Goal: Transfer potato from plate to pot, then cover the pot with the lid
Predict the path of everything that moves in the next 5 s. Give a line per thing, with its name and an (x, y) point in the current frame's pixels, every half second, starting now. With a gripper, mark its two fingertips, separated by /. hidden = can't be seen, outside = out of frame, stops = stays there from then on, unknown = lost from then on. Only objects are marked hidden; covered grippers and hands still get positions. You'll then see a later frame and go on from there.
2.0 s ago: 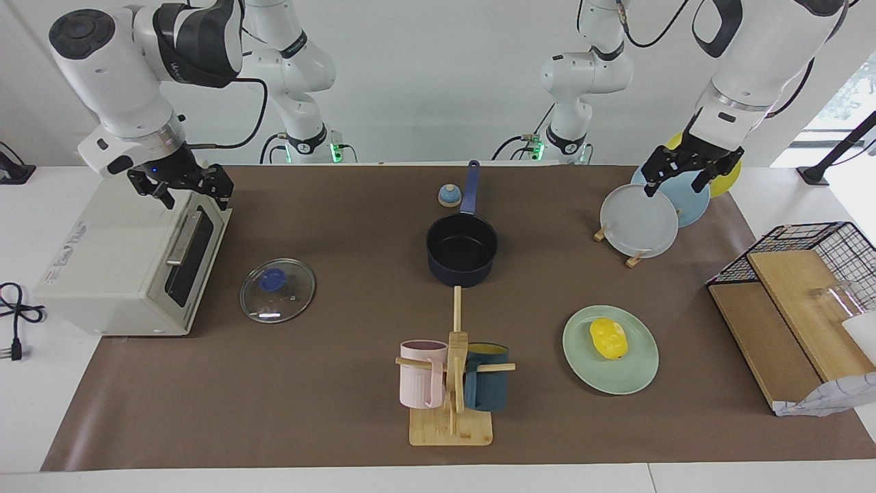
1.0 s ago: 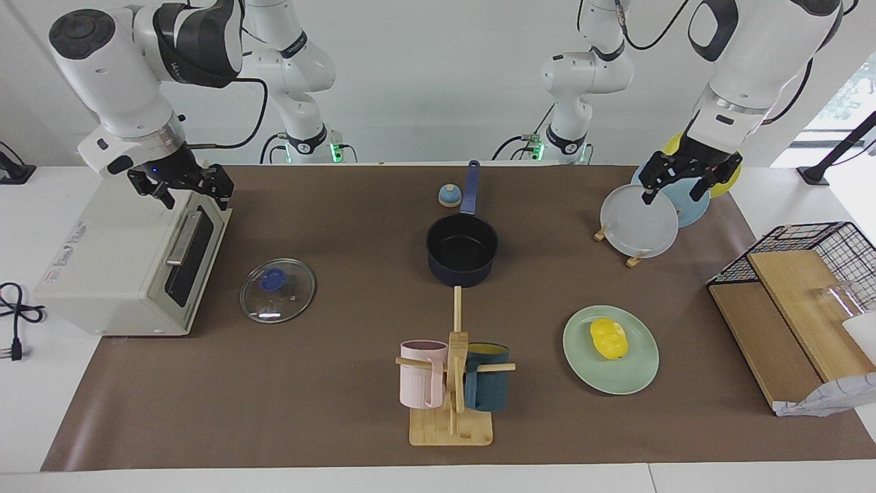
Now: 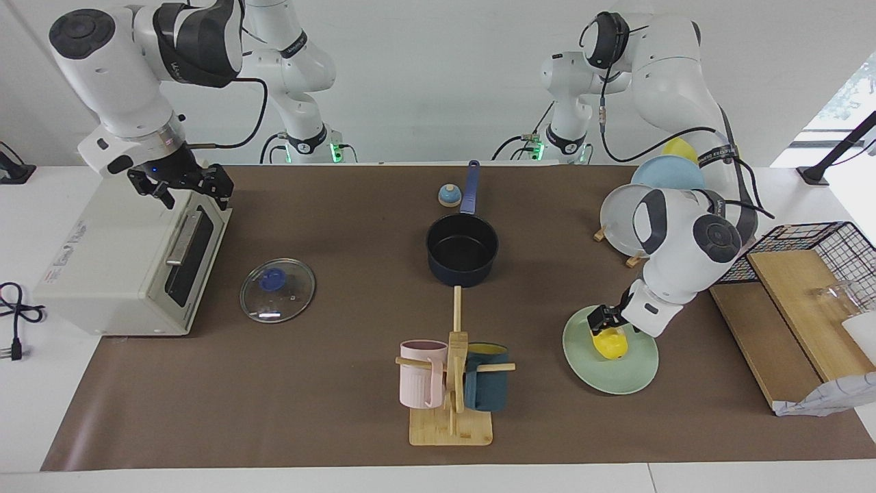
yellow potato: (609, 340) (610, 340) (610, 341) (610, 341) (607, 308) (502, 233) (468, 231) (462, 244) stops
robot's left gripper: (596, 333)/(635, 330) (596, 336)/(632, 329) (595, 340)/(630, 333) (595, 342)/(620, 337) (591, 303)/(618, 299) (485, 231)/(511, 229) (453, 233)/(477, 231) (448, 247)/(471, 244) (444, 248)/(467, 246) (444, 250)/(478, 246) (507, 227)/(547, 221)
robot's right gripper: (173, 206)/(222, 207) (173, 206)/(222, 207) (181, 207)/(231, 208) (219, 224)/(267, 217) (232, 274)/(276, 262) (237, 284)/(279, 271) (252, 293)/(291, 280) (256, 290)/(294, 278) (259, 287)/(292, 277) (261, 286)/(287, 279) (269, 276)/(295, 266)

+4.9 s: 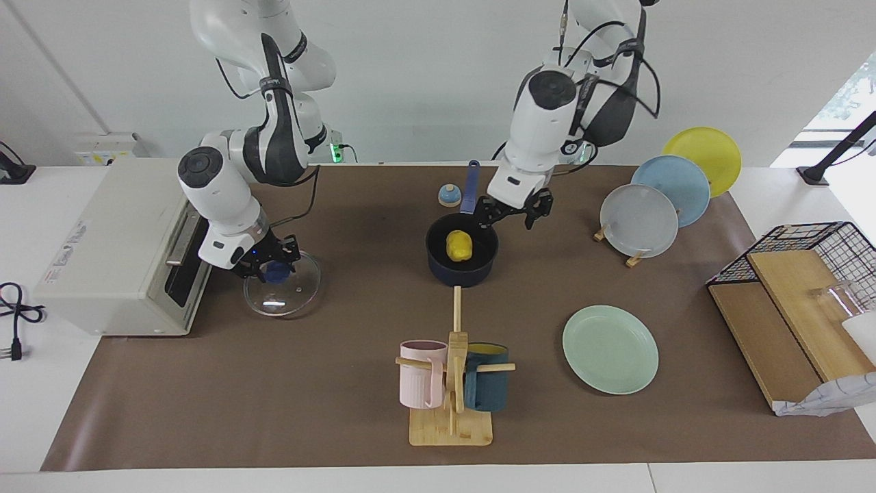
glass lid with blue knob: (282, 285) (320, 255) (399, 234) (456, 237) (467, 242) stops
robot's left gripper: (488, 233)/(527, 228) (624, 207)/(667, 206) (652, 192)/(696, 192) (652, 188)/(696, 188) stops
robot's right gripper: (265, 280)/(292, 271) (301, 247)/(330, 237) (386, 222)/(415, 215) (452, 231)/(479, 226) (459, 233)/(485, 229) (451, 234)/(477, 231) stops

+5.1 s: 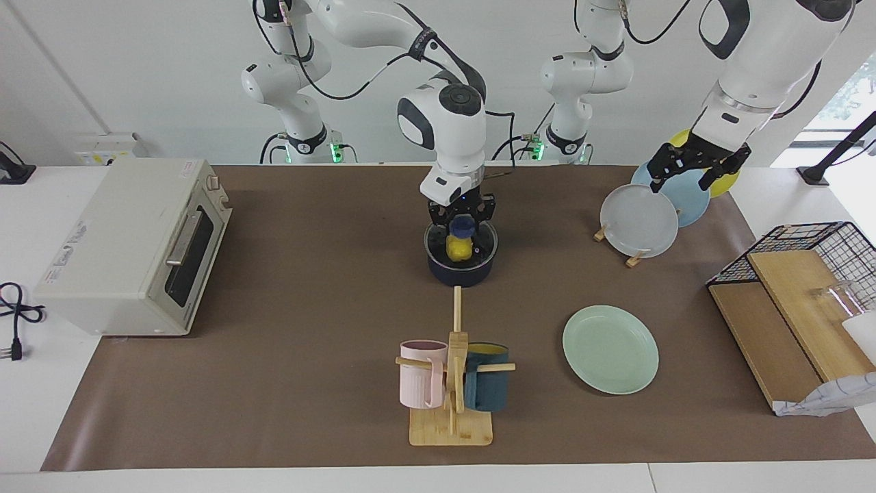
robot's right gripper: (449, 234)/(475, 231) (447, 233)/(475, 231) (437, 228)/(476, 225) (343, 222)/(388, 221) (248, 204)/(296, 203) (230, 208)/(278, 206) (222, 198)/(270, 196) (216, 199)/(264, 197) (214, 202)/(262, 199) (197, 204)/(245, 202) (192, 203)/(240, 202)

